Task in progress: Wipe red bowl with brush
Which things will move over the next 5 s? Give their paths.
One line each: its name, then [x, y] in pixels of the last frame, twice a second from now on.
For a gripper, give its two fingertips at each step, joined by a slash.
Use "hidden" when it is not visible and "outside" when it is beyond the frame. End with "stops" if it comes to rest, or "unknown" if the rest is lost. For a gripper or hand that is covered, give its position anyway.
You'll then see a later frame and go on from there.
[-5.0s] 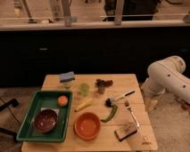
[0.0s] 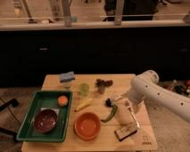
robot's right gripper: [135, 113]/[121, 96] [134, 115]/[120, 99] [134, 117]/[120, 101] [134, 118]/[120, 102] [132, 116]/[120, 100] [126, 111]/[118, 95] [123, 107]/[116, 91] [122, 106]/[116, 89] [120, 105]/[115, 89] [120, 106]/[116, 93] [119, 103]/[116, 96]

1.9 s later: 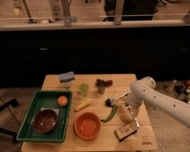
robot's right gripper: [133, 117]/[121, 101] [127, 111]/[118, 96] [124, 108]/[117, 92] [122, 106]/[116, 89] [120, 105]/[115, 89] [120, 106]/[115, 92] [119, 103]/[116, 94] [120, 97]/[120, 96] [122, 97]/[121, 96] [121, 100]/[119, 93] [122, 105]/[117, 90]

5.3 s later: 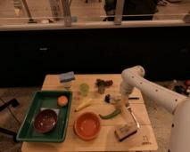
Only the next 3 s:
dish brush with black bristles: [121, 99] [121, 99] [121, 98] [122, 96] [122, 94] [123, 92] [124, 91]
robot's right gripper: [122, 105]/[119, 89] [123, 106]/[119, 90] [122, 106]/[119, 94] [121, 101]/[120, 98] [121, 99]/[120, 98] [121, 94]/[121, 93] [123, 91]/[122, 90]

